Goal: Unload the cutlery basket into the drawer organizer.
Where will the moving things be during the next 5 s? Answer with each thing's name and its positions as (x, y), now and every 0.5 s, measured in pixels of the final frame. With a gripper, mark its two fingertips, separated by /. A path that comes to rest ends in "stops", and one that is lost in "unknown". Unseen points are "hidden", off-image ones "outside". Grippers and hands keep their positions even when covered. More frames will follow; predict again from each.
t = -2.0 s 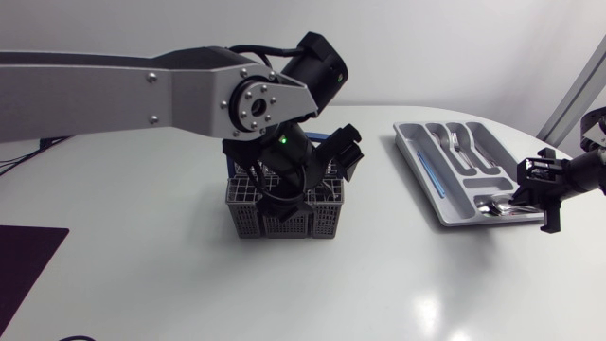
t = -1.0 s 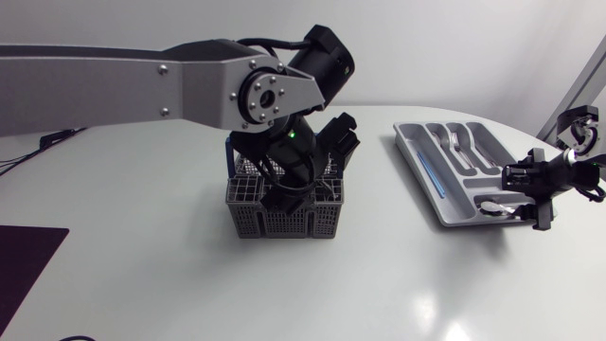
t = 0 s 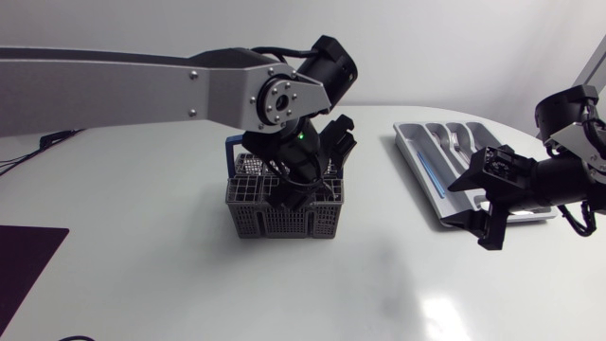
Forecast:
small metal spoon: hidden hidden hidden hidden hidden hidden (329, 172) (330, 164) (337, 167) stops
robot's left gripper: (310, 204)/(340, 173) (314, 201)/(332, 181) (322, 193)/(333, 182) (325, 187)/(327, 185) (326, 186)/(327, 186) (327, 180)/(328, 179) (331, 165)/(331, 164) (332, 147)/(333, 146) (335, 154)/(335, 154) (340, 154)/(340, 153) (338, 149)/(338, 148)
robot's right gripper: (439, 225)/(448, 193) (419, 239)/(429, 206) (416, 242)/(427, 209) (415, 246)/(425, 212) (411, 250)/(421, 216) (402, 245)/(415, 210) (394, 236)/(411, 201) (382, 217)/(405, 182) (345, 202)/(368, 166) (330, 185)/(345, 166) (333, 178)/(335, 174)

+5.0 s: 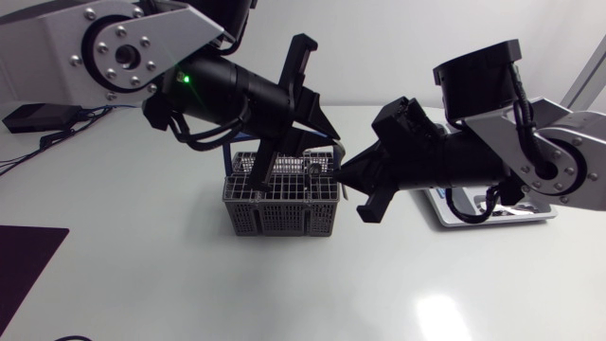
small metal spoon: (341, 170) (372, 174) (402, 179) (451, 183) (511, 186) (508, 196) (505, 207) (508, 208) (508, 208) (508, 208) hidden
robot's left gripper: (338, 149)/(338, 148) (333, 143)/(340, 123) (278, 51)/outside (276, 91)/(302, 38) (271, 138)/(308, 109) (277, 167)/(316, 150) (283, 179)/(322, 167) (286, 168)/(326, 165) (286, 171)/(325, 173) (283, 179)/(321, 171) (286, 167)/(325, 170)
robot's right gripper: (333, 178)/(335, 174) (332, 179)/(332, 178) (367, 195)/(367, 195) (446, 200)/(446, 200) (502, 194)/(502, 194) (516, 200)/(516, 200) (519, 209)/(519, 202) (521, 211)/(520, 193) (484, 198)/(488, 177) (441, 211)/(447, 187) (418, 221)/(424, 195)

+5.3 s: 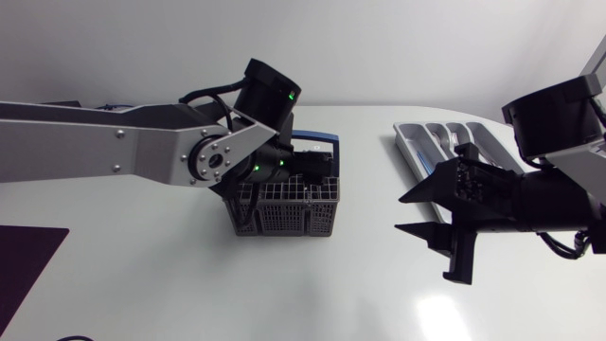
robot's left gripper: (282, 170)/(319, 175) (265, 174)/(301, 178) (254, 173)/(289, 173) (257, 180)/(291, 181) (259, 175)/(293, 181) (255, 184)/(288, 191) (253, 187)/(286, 196) (252, 192)/(285, 201) (251, 197)/(285, 206) (255, 198)/(288, 208) (256, 200)/(289, 211)
robot's right gripper: (395, 231)/(400, 203) (363, 214)/(364, 186) (340, 201)/(337, 175) (328, 189)/(323, 166) (320, 180)/(314, 158) (318, 181)/(312, 162) (318, 178)/(314, 166) (313, 173)/(313, 170) (313, 173)/(313, 173) (313, 165)/(313, 165) (311, 155)/(311, 155)

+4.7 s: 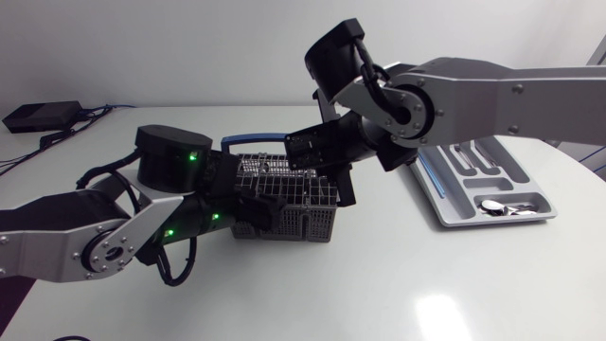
small metal spoon: hidden hidden hidden (332, 159) (390, 190) (446, 205) (487, 197) (506, 194) (514, 195) (506, 205) (506, 207)
robot's left gripper: (255, 199)/(288, 210) (256, 200)/(289, 211) (256, 201)/(290, 212) (252, 196)/(287, 208) (257, 193)/(296, 204) (261, 187)/(302, 194) (264, 186)/(304, 192) (265, 187)/(305, 193) (265, 186)/(305, 193) (265, 187)/(305, 193) (262, 191)/(302, 199)
robot's right gripper: (313, 161)/(313, 161) (310, 154)/(310, 154) (316, 142)/(316, 142) (332, 129)/(332, 129) (391, 177)/(391, 177) (451, 192)/(451, 192) (481, 179)/(481, 179) (509, 180)/(509, 180) (522, 176)/(522, 176) (508, 187)/(501, 173) (478, 167)/(478, 147)

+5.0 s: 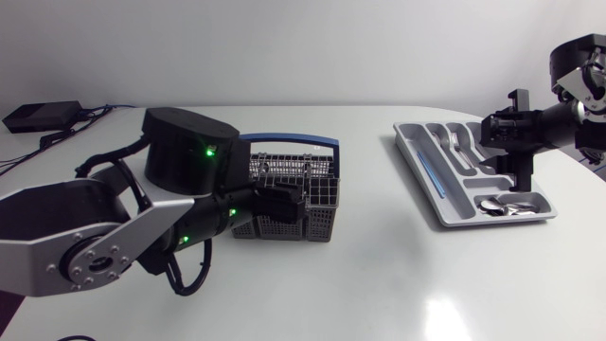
robot's left gripper: (262, 191)/(302, 199) (255, 192)/(294, 198) (243, 186)/(281, 190) (238, 194)/(274, 196) (236, 192)/(273, 194) (236, 193)/(272, 197) (235, 189)/(271, 200) (233, 189)/(269, 203) (236, 206)/(266, 232) (242, 216)/(266, 250) (243, 214)/(266, 252)
robot's right gripper: (478, 167)/(478, 147) (418, 157)/(428, 138) (347, 164)/(354, 156) (332, 196)/(332, 196) (333, 174)/(338, 170) (313, 178)/(338, 167) (304, 174)/(341, 162) (295, 181)/(337, 175) (286, 173)/(330, 178) (287, 176)/(329, 182) (289, 181)/(327, 186)

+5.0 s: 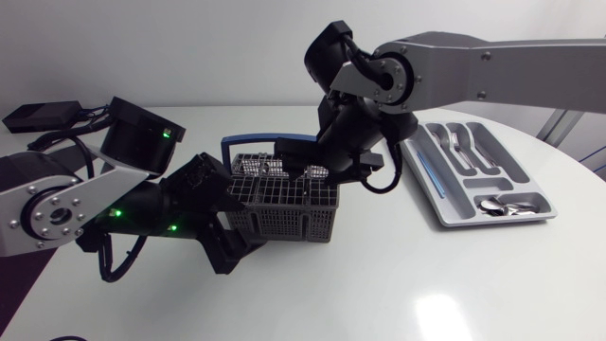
small metal fork: hidden hidden hidden hidden hidden hidden hidden (304, 184) (304, 177) (304, 168) (305, 162)
robot's right gripper: (289, 181)/(327, 186) (293, 182)/(325, 186) (294, 182)/(319, 184) (295, 183)/(313, 184) (300, 182)/(309, 183) (305, 182)/(306, 182) (307, 182)/(307, 182) (305, 174)/(305, 174) (301, 160)/(301, 160) (304, 146)/(304, 146) (302, 139)/(302, 139)

